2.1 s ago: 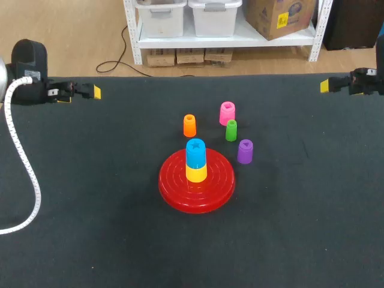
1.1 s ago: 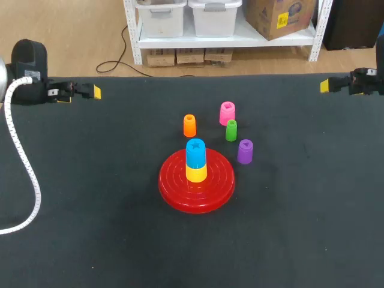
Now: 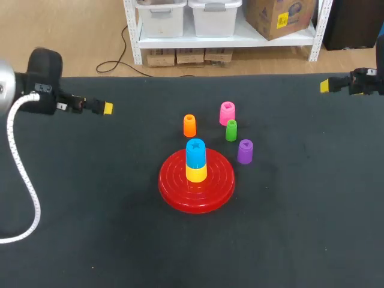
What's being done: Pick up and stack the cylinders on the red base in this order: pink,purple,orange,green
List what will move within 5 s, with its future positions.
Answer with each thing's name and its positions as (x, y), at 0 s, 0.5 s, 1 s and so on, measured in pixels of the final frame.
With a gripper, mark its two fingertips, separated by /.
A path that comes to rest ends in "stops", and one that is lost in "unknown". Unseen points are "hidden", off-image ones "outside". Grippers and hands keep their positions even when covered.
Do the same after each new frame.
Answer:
robot's left gripper: (83, 104)/(109, 109) (91, 109)/(108, 121) (104, 118)/(119, 136) (109, 121)/(120, 141) stops
robot's right gripper: (323, 89)/(349, 91) (323, 89)/(349, 91) (323, 89)/(349, 91) (323, 89)/(349, 91) (323, 89)/(349, 91) (323, 89)/(349, 91) (323, 89)/(349, 91) (323, 89)/(349, 91) (314, 88)/(341, 89) (256, 82)/(285, 76) (226, 102)/(255, 94)

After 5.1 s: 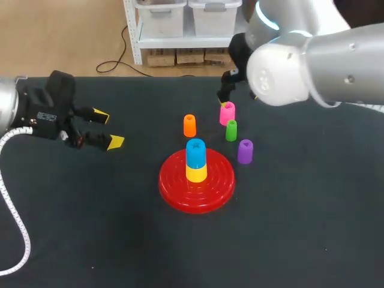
pink cylinder: (227, 114) (227, 114) (227, 114) (227, 114) (227, 114) (227, 114) (228, 113) (228, 112) (219, 92) (203, 81) (184, 81)
robot's right gripper: (224, 104)/(253, 96) (216, 107)/(244, 98) (216, 109)/(243, 99) (216, 109)/(237, 101) (219, 109)/(232, 103) (221, 109)/(233, 104) (223, 110)/(234, 106) (224, 107)/(235, 103) (217, 89)/(228, 85) (201, 68)/(212, 64) (180, 74)/(190, 68)

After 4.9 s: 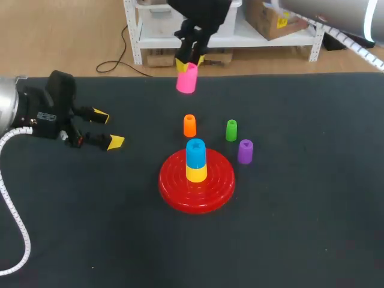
pink cylinder: (187, 78) (181, 93) (183, 106) (186, 119) (193, 128) (193, 133) (194, 136) (194, 142) stops
robot's right gripper: (183, 71)/(193, 65) (170, 88)/(180, 82) (174, 100)/(184, 93) (180, 113)/(190, 105) (187, 123)/(197, 114) (187, 129)/(197, 120) (189, 130)/(199, 121) (192, 136)/(201, 127) (189, 144)/(198, 133) (188, 143)/(197, 132) (184, 121)/(209, 98)

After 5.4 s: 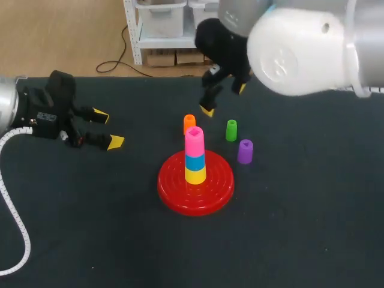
purple cylinder: (245, 152) (245, 152) (245, 152) (245, 152) (245, 152) (245, 152) (245, 152) (244, 150) (235, 127) (221, 99) (206, 101)
robot's right gripper: (210, 113)/(236, 92) (217, 125)/(240, 105) (227, 135)/(254, 119) (232, 150)/(260, 136) (232, 148)/(260, 135) (238, 145)/(254, 137) (240, 147)/(253, 140) (242, 147)/(251, 141) (233, 126)/(242, 120) (222, 84)/(230, 77) (201, 96)/(207, 88)

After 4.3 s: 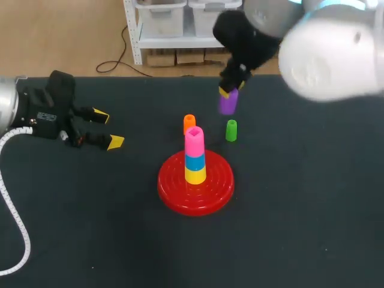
purple cylinder: (229, 101) (210, 97) (201, 109) (197, 115) (195, 121) (194, 123) (196, 122) (194, 124) (193, 123) (193, 126) (193, 129)
robot's right gripper: (227, 96)/(236, 90) (209, 87)/(216, 80) (195, 103)/(202, 95) (190, 109)/(196, 101) (189, 116)/(195, 107) (189, 116)/(195, 108) (191, 115)/(197, 107) (190, 118)/(196, 109) (188, 117)/(194, 108) (187, 118)/(194, 109) (190, 124)/(196, 114)

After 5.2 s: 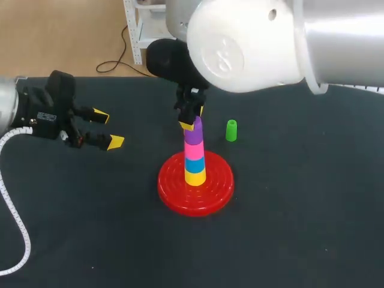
orange cylinder: (190, 125) hidden (190, 125) (190, 125) (190, 125) (190, 125) (190, 125) (190, 125) (190, 125) (189, 120) (188, 105)
robot's right gripper: (190, 127)/(196, 117) (184, 123)/(193, 110) (193, 104)/(215, 81) (209, 109)/(232, 91) (198, 116)/(219, 98) (180, 123)/(201, 106) (180, 124)/(200, 106) (183, 126)/(195, 115) (186, 124)/(194, 116) (187, 123)/(194, 118) (187, 109)/(193, 103)

